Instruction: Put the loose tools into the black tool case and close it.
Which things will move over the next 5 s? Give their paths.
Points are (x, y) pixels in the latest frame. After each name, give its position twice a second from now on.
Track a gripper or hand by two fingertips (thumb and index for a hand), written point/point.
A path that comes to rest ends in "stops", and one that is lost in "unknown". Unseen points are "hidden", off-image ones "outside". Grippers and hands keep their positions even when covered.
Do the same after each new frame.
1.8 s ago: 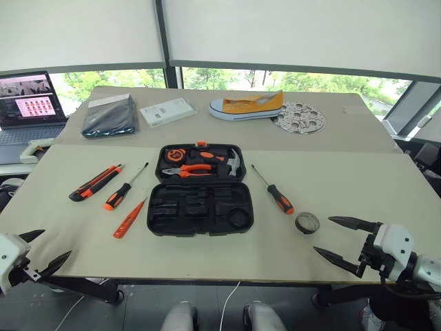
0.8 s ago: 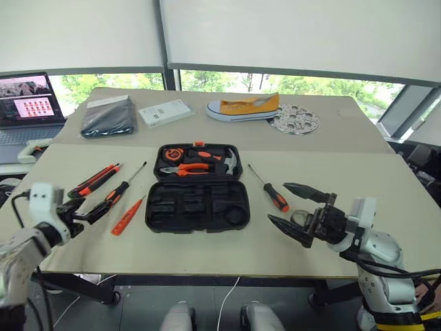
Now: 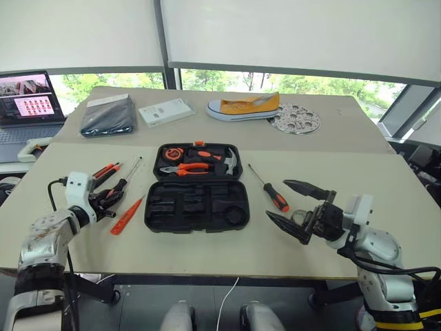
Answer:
black and orange screwdriver: (118, 187) (175, 175) (181, 188) (181, 189) (182, 189) (183, 189) (185, 190) (184, 190) stops
black and orange screwdriver: (273, 193) (272, 193) (270, 192) (270, 192) (271, 193) (272, 193) (273, 193) (271, 193) (271, 193) (274, 188) (282, 175)
left gripper: (113, 190)/(124, 192) (172, 174)/(174, 179) (178, 185)/(178, 191) (181, 184)/(182, 191) (184, 182)/(187, 190) (188, 184)/(190, 191) (191, 185)/(194, 191) (183, 189)/(187, 199) (166, 194)/(172, 220) (162, 199)/(170, 231) (162, 199)/(171, 230)
right gripper: (283, 181)/(265, 211) (305, 176)/(286, 205) (301, 181)/(286, 212) (300, 176)/(284, 208) (300, 174)/(282, 205) (300, 176)/(281, 205) (300, 177)/(281, 205) (312, 183)/(291, 205) (304, 184)/(285, 202) (295, 185)/(279, 197) (293, 177)/(282, 185)

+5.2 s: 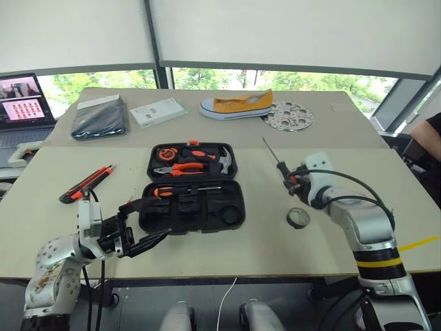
black and orange screwdriver: (285, 170) (254, 166) (232, 181) (209, 196) (207, 196) (207, 195) (205, 195) (205, 196) (206, 195) stops
orange and black utility knife: (86, 185) (82, 186) (84, 185) (85, 183) (81, 186) (82, 187) (78, 189) (78, 189) (79, 187) (82, 185) (83, 185)
left gripper: (163, 199)/(172, 230) (147, 194)/(161, 221) (137, 192)/(154, 217) (127, 191)/(146, 214) (126, 195)/(144, 218) (127, 204)/(143, 226) (125, 206)/(143, 227) (126, 205)/(144, 226) (105, 207)/(125, 226) (12, 257)/(43, 259) (81, 221)/(108, 224)
right gripper: (291, 174)/(284, 181) (268, 170)/(260, 177) (249, 181)/(245, 189) (231, 192)/(229, 200) (210, 174)/(208, 185) (202, 192)/(202, 196) (196, 189)/(196, 192) (196, 190)/(196, 194) (212, 174)/(210, 181) (271, 192)/(265, 225) (267, 173)/(259, 209)

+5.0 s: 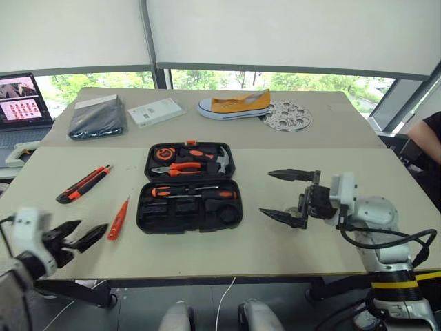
orange voltage tester pen: (118, 221) (121, 219) (107, 199) (171, 200) (174, 202) (172, 202) (170, 203) (170, 203) (170, 203) (170, 203) (174, 202)
left gripper: (81, 221)/(108, 224) (112, 220)/(133, 221) (103, 201)/(110, 205) (163, 197)/(165, 205) (168, 197)/(170, 205) (168, 188)/(169, 202) (169, 179)/(168, 199) (170, 194)/(169, 199) (167, 198)/(167, 202) (82, 203)/(101, 212) (25, 206)/(57, 206)
right gripper: (267, 173)/(259, 209) (253, 171)/(247, 211) (262, 170)/(256, 208) (269, 170)/(262, 205) (266, 175)/(258, 210) (266, 176)/(259, 211) (267, 178)/(260, 212) (267, 177)/(259, 210) (267, 179)/(258, 212) (277, 183)/(264, 216) (275, 182)/(259, 215)

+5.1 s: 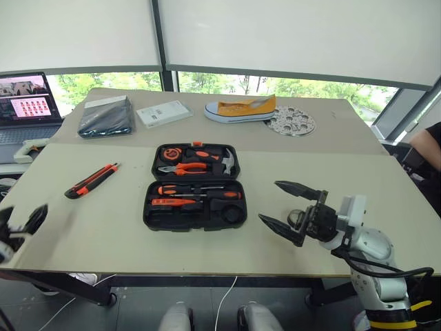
orange and black utility knife: (92, 181) (84, 184) (114, 194) (151, 207) (181, 217) (183, 219) stops
left gripper: (14, 206)/(48, 205) (83, 180)/(100, 182) (117, 190)/(125, 194) (150, 204)/(155, 212) (176, 216)/(179, 226) (180, 211)/(183, 225) (189, 199)/(191, 221) (190, 216)/(190, 221) (189, 214)/(188, 225) (176, 204)/(175, 241) (175, 214)/(174, 253)
right gripper: (274, 182)/(258, 214) (272, 176)/(256, 207) (276, 183)/(263, 216) (281, 191)/(272, 226) (284, 198)/(278, 234) (283, 197)/(277, 234) (279, 192)/(275, 231) (277, 191)/(272, 228) (294, 200)/(285, 233) (349, 229)/(331, 252) (312, 211)/(300, 234)

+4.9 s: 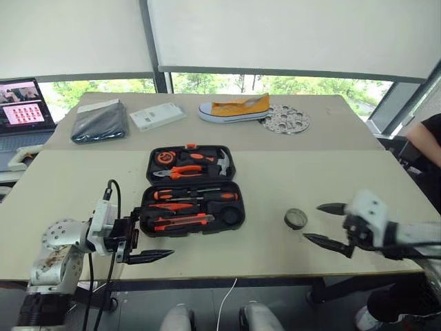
black and orange screwdriver: (179, 193) (183, 193) (178, 194) (181, 194) (181, 194) (181, 194) (182, 195) (188, 200) (212, 213) stops
black and orange screwdriver: (211, 197) (214, 198) (209, 197) (212, 197) (212, 197) (212, 197) (213, 198) (221, 206) (248, 222) stops
orange voltage tester pen: (171, 206) (174, 207) (169, 208) (172, 207) (172, 207) (172, 207) (172, 208) (178, 214) (203, 228) stops
orange and black utility knife: (182, 221) (185, 222) (181, 223) (184, 222) (184, 222) (184, 222) (185, 223) (191, 232) (214, 248) (216, 251) (216, 252)
roll of black tape: (296, 219) (300, 223) (247, 201) (238, 211) (233, 216) (232, 217) (233, 219) (241, 228) (269, 247) stops
black tool case: (192, 192) (196, 192) (191, 193) (194, 193) (194, 192) (194, 192) (195, 193) (202, 199) (228, 213) stops
left gripper: (175, 213)/(174, 252) (175, 217)/(174, 257) (169, 214)/(172, 252) (162, 218)/(169, 256) (145, 208)/(157, 241) (115, 197)/(129, 210) (127, 185)/(130, 187) (158, 188)/(159, 191) (182, 202)/(182, 206) (158, 198)/(166, 205) (187, 186)/(189, 190)
right gripper: (316, 208)/(302, 234) (296, 223)/(290, 234) (245, 204)/(242, 210) (234, 213)/(230, 221) (230, 203)/(227, 226) (255, 190)/(252, 205) (243, 180)/(242, 182) (246, 189)/(246, 193) (271, 205)/(271, 209) (299, 203)/(294, 212) (277, 188)/(275, 193)

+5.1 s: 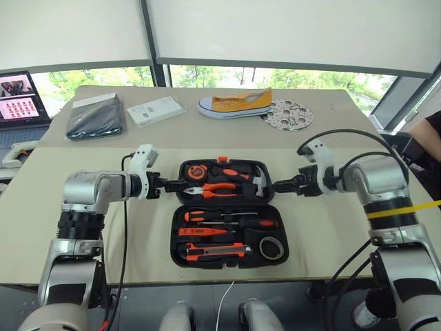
black tool case: (229, 216) (230, 215) (230, 217) (228, 220) (226, 223) (227, 221) (226, 211) (225, 196) (225, 196) (222, 197) (220, 198)
left gripper: (196, 183)/(196, 186) (191, 182)/(191, 185) (176, 183)/(178, 189) (156, 189)/(163, 198) (137, 195)/(148, 207) (175, 182)/(176, 185) (176, 197)/(177, 201) (174, 205)/(175, 208) (213, 193)/(213, 196) (230, 194)/(230, 197) (229, 197)/(229, 200)
right gripper: (269, 185)/(269, 188) (267, 186)/(266, 190) (276, 192)/(274, 198) (290, 201)/(285, 212) (304, 211)/(296, 225) (281, 248)/(281, 250) (257, 232)/(257, 235) (266, 205)/(265, 208) (262, 217)/(262, 219) (250, 218)/(250, 220) (245, 217)/(245, 220)
human hand: outside outside outside outside outside outside outside (425, 193)/(419, 189) (427, 196)/(422, 192) (433, 192)/(429, 188) (440, 190)/(438, 185)

